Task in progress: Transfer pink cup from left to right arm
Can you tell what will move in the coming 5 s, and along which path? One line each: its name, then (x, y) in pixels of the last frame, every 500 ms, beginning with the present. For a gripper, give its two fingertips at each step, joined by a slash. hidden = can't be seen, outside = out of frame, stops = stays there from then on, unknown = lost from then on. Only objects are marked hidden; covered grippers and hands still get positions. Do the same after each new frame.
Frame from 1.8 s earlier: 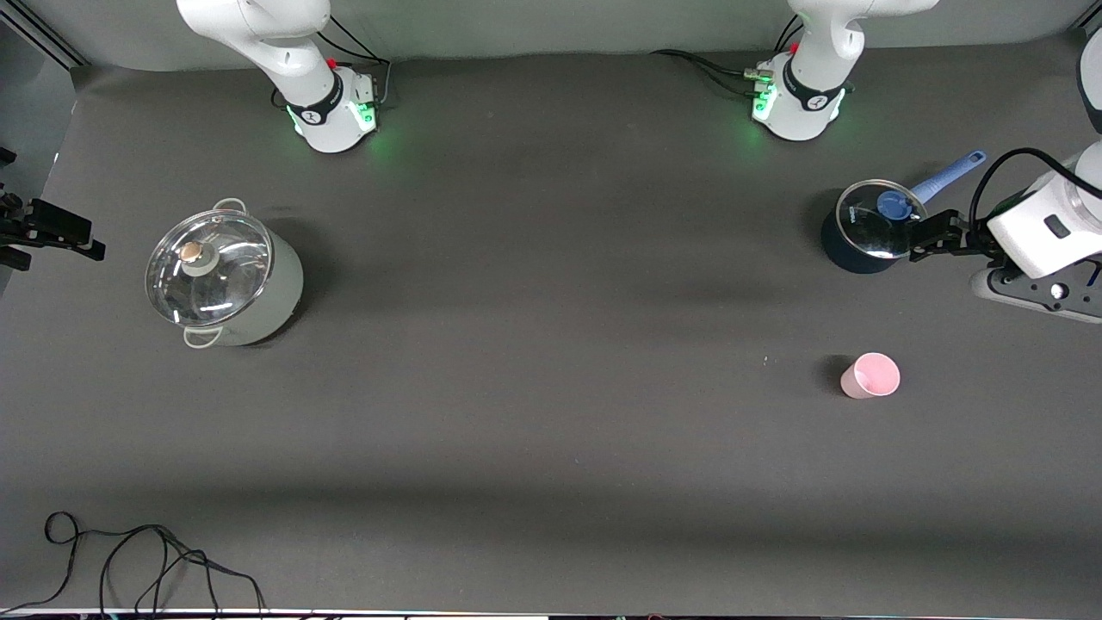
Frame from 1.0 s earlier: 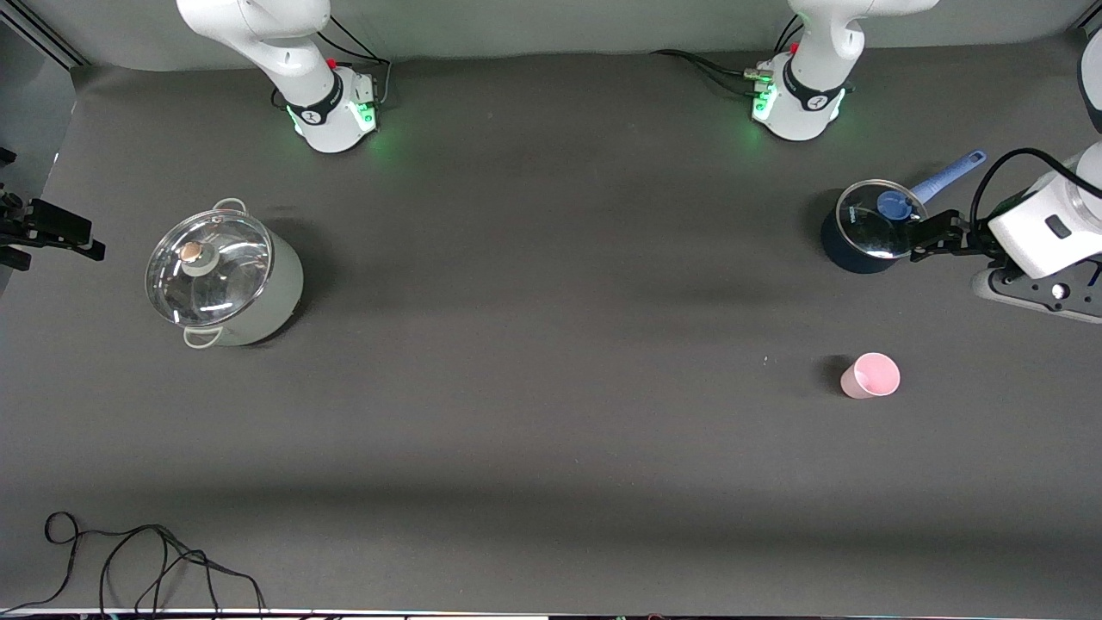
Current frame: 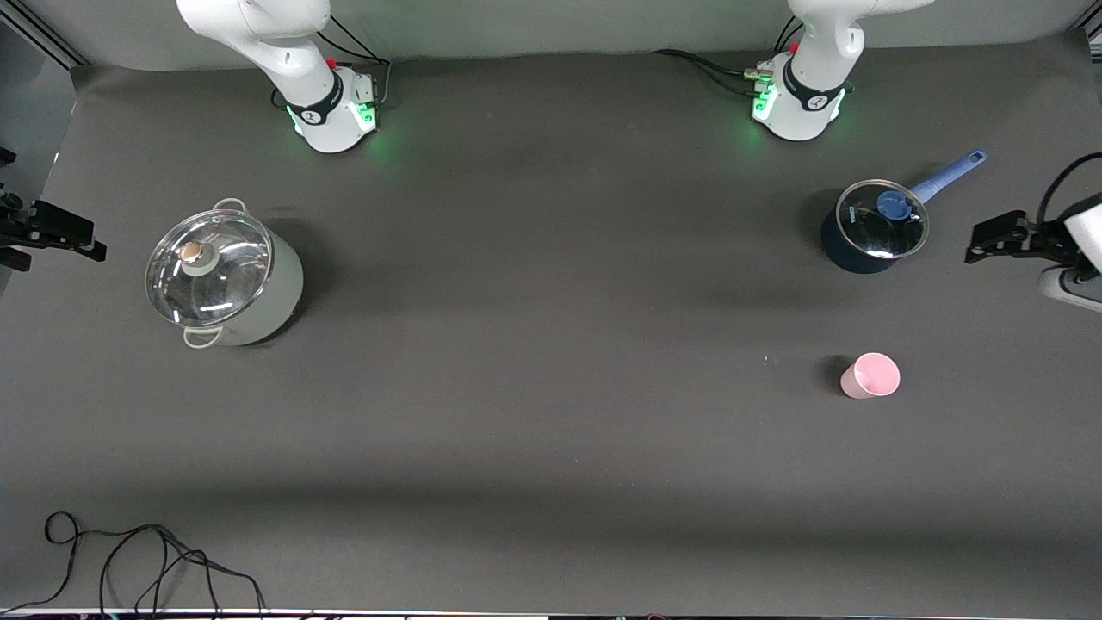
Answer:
pink cup: (871, 375) (871, 375) (871, 375) (871, 375) (871, 375) (871, 375) (869, 375) (868, 375) (866, 376) (862, 377) (836, 393)
robot's left gripper: (971, 257)/(1042, 278) (1005, 282)/(1065, 321) (1028, 302)/(1068, 352) (996, 331)/(1020, 381) (945, 350)/(967, 396) (894, 346)/(911, 391) (872, 347)/(887, 392) (858, 354)/(873, 399) (849, 358)/(863, 399) (838, 364)/(850, 401) (821, 375)/(831, 407)
robot's right gripper: (32, 264)/(101, 255) (42, 272)/(110, 264) (58, 278)/(125, 271) stops

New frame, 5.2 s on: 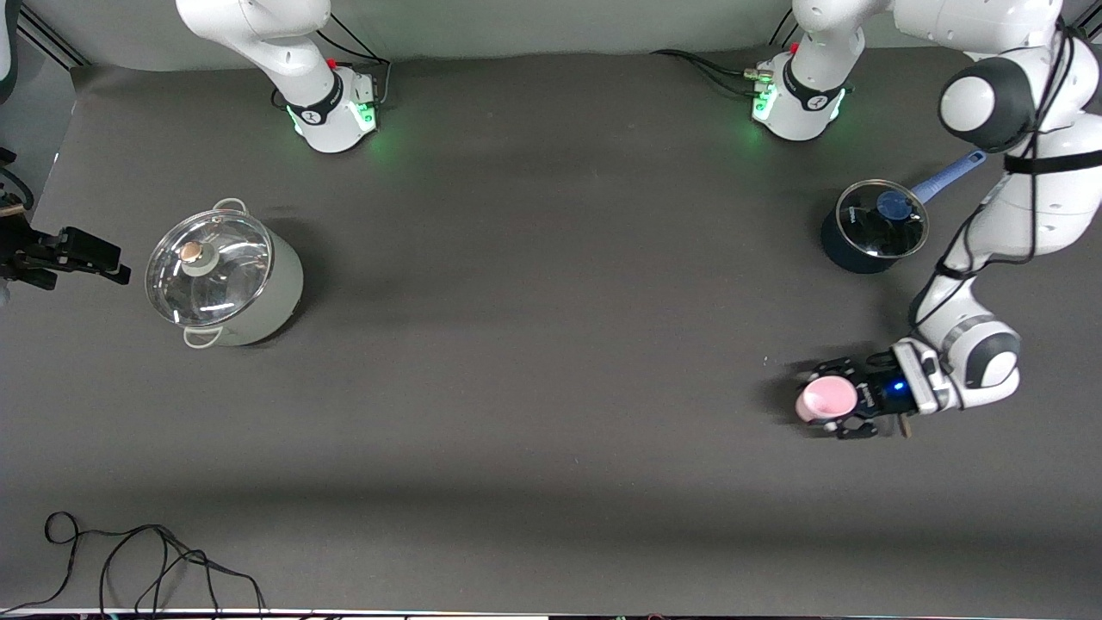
pink cup: (826, 400) (733, 424) (640, 448) (547, 472) (472, 418) (427, 368) (407, 339) stops
robot's left gripper: (801, 388)/(812, 421) (716, 446)/(731, 483) (632, 477)/(650, 517) (520, 467)/(546, 505) (446, 414)/(474, 452) (401, 365)/(427, 402) (386, 345)/(410, 378) stops
robot's right gripper: (57, 283)/(125, 278) (59, 264)/(112, 289) (61, 253)/(94, 292) (62, 253)/(95, 292) (69, 254)/(104, 292) (92, 254)/(129, 292) (116, 262)/(154, 303) (216, 261)/(255, 304) (303, 265)/(340, 308) (329, 280)/(366, 324) (350, 308)/(383, 353)

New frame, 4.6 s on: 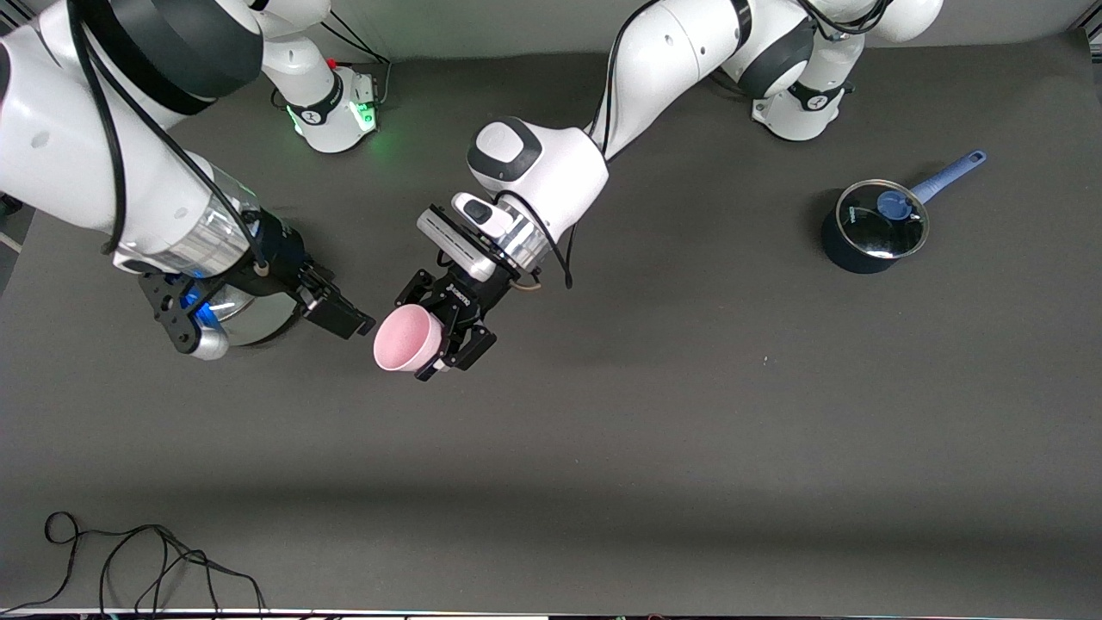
pink cup: (408, 339) (408, 339) (408, 339) (408, 339) (408, 341) (403, 346) (395, 352) (339, 372) (249, 400) (196, 417) (195, 419)
robot's left gripper: (390, 350)/(416, 380) (389, 350)/(415, 379) (389, 349)/(415, 379) (389, 349)/(415, 379) (388, 349)/(415, 379) (389, 350)/(415, 380) (385, 338)/(423, 381) (389, 345)/(427, 394) (485, 329)/(510, 394) (672, 289)/(679, 356) (811, 246)/(816, 312)
robot's right gripper: (331, 283)/(368, 327) (355, 310)/(387, 355) (377, 307)/(411, 351) (381, 308)/(413, 349) (396, 325)/(404, 335) (398, 327)/(399, 329) (390, 331)/(391, 333) (321, 365)/(322, 366) (217, 397)/(217, 398) (137, 408)/(138, 408) (49, 395)/(51, 395)

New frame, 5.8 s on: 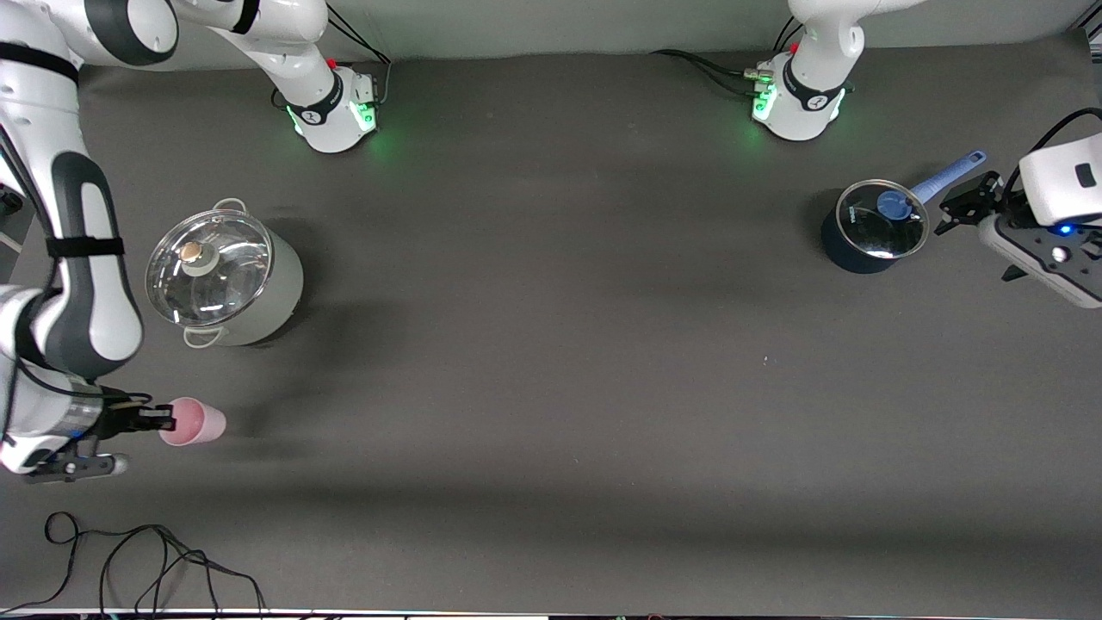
pink cup: (193, 422) (202, 428) (212, 434) stops
robot's left gripper: (943, 231)/(1005, 274) (934, 250)/(1006, 253) (945, 261)/(1017, 262) (919, 260)/(988, 263) (919, 257)/(988, 267) (901, 260)/(971, 272) (883, 254)/(954, 269) (885, 248)/(956, 264) (892, 247)/(965, 262) (916, 255)/(993, 269) (928, 251)/(1005, 264)
robot's right gripper: (169, 425)/(170, 425) (196, 440)/(198, 439) (190, 442)/(204, 440) (168, 444)/(213, 435) (141, 433)/(191, 422) (72, 381)/(131, 373) (64, 321)/(128, 318) (83, 296)/(146, 295) (77, 295)/(139, 299) (77, 296)/(141, 300) (67, 296)/(132, 299)

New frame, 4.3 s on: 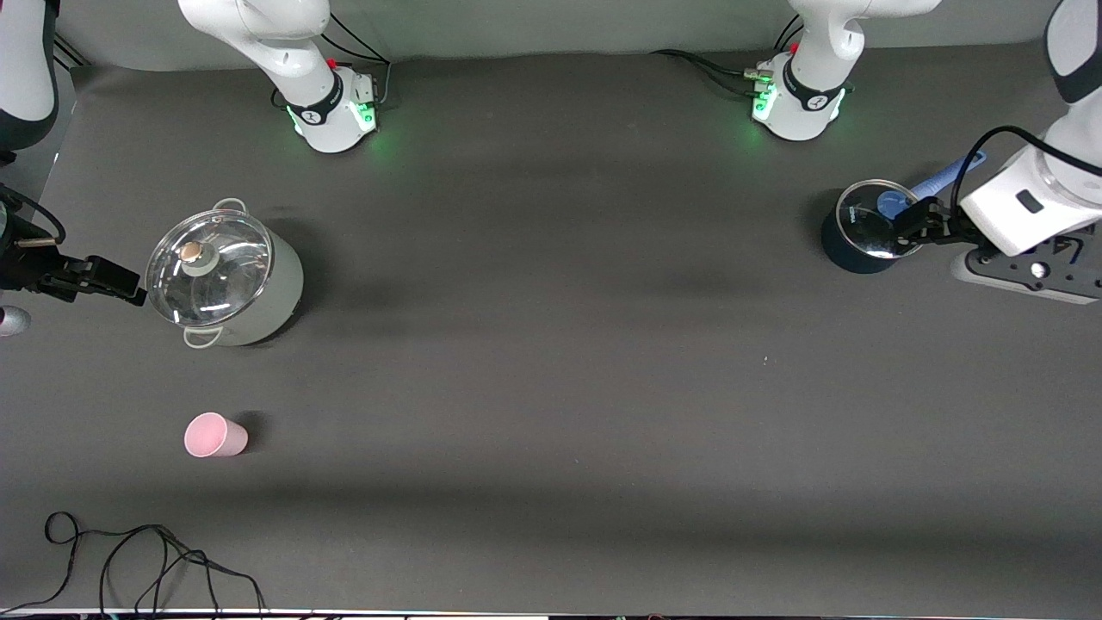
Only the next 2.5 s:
robot's left gripper: (901, 248)/(976, 263) (933, 254)/(1010, 266) stops
robot's right gripper: (77, 296)/(140, 299) (74, 297)/(139, 299) (68, 296)/(134, 298) (69, 295)/(136, 297) (88, 272)/(151, 274) (90, 273)/(149, 271)

